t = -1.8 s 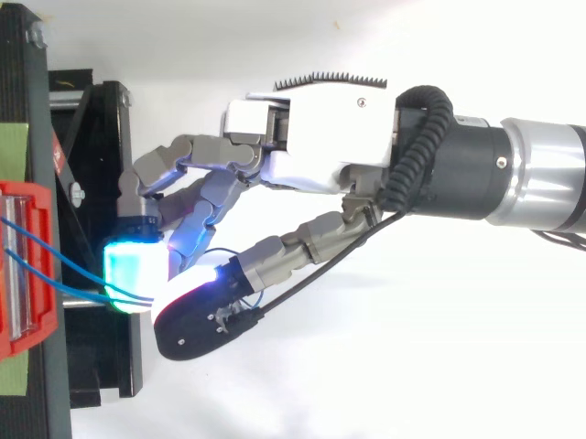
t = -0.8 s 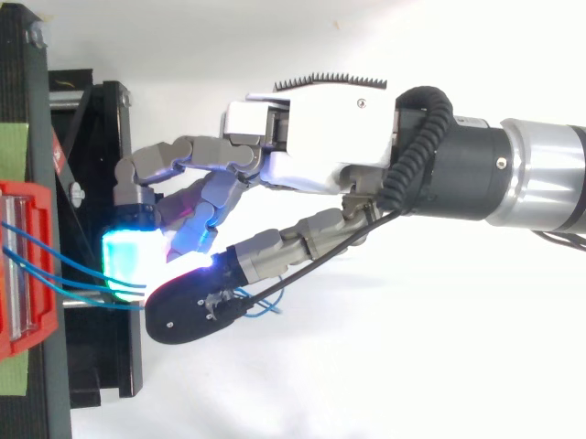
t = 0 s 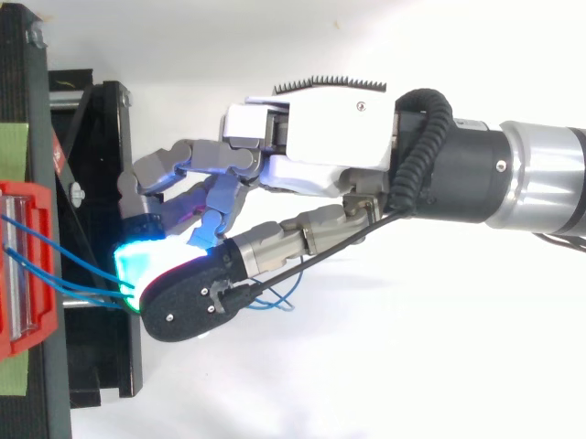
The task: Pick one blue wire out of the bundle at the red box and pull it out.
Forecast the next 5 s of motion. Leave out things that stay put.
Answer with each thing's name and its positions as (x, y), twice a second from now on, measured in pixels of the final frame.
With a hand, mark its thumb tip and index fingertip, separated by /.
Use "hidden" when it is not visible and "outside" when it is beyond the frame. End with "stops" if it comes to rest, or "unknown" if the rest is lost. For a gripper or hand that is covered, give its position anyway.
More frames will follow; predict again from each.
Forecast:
blue wire: (146, 292) (146, 303) stops
robot hand: (146, 310)/(150, 305) (156, 332)/(147, 316) (152, 325)/(141, 317) (149, 315)/(136, 314) (151, 327)/(141, 316) (158, 337)/(143, 319) (162, 345)/(145, 321) (161, 344)/(146, 321) (160, 343)/(145, 320) stops

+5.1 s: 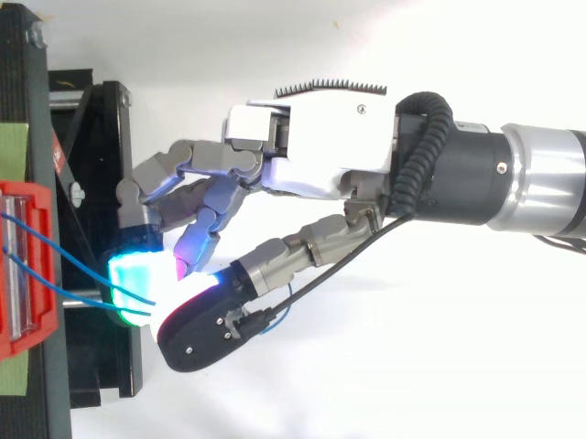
blue wire: (146, 301) (146, 300) (146, 300) (145, 293) (144, 287) (145, 287) (147, 296) (147, 296) (147, 297) (148, 300) (149, 307)
robot hand: (159, 339)/(144, 319) (159, 339)/(145, 320) (159, 338)/(146, 320) (156, 332)/(144, 313) (154, 327)/(142, 306) (154, 327)/(143, 305) (159, 338)/(151, 317) (160, 339)/(152, 318) (160, 337)/(152, 318) (161, 339)/(150, 320) (163, 347)/(144, 324)

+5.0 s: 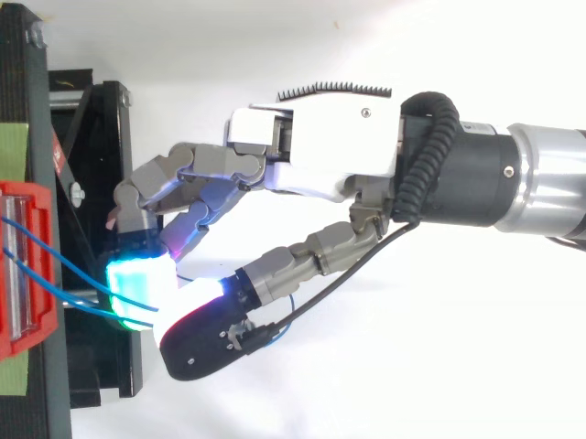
blue wire: (149, 307) (151, 307) (152, 307) (154, 295) (157, 277) (157, 276) (156, 282) stops
robot hand: (163, 347)/(144, 324) (178, 347)/(164, 324) (191, 348)/(176, 324) (209, 339)/(195, 314) (229, 324)/(216, 299) (229, 325)/(215, 300) (226, 332)/(211, 306) stops

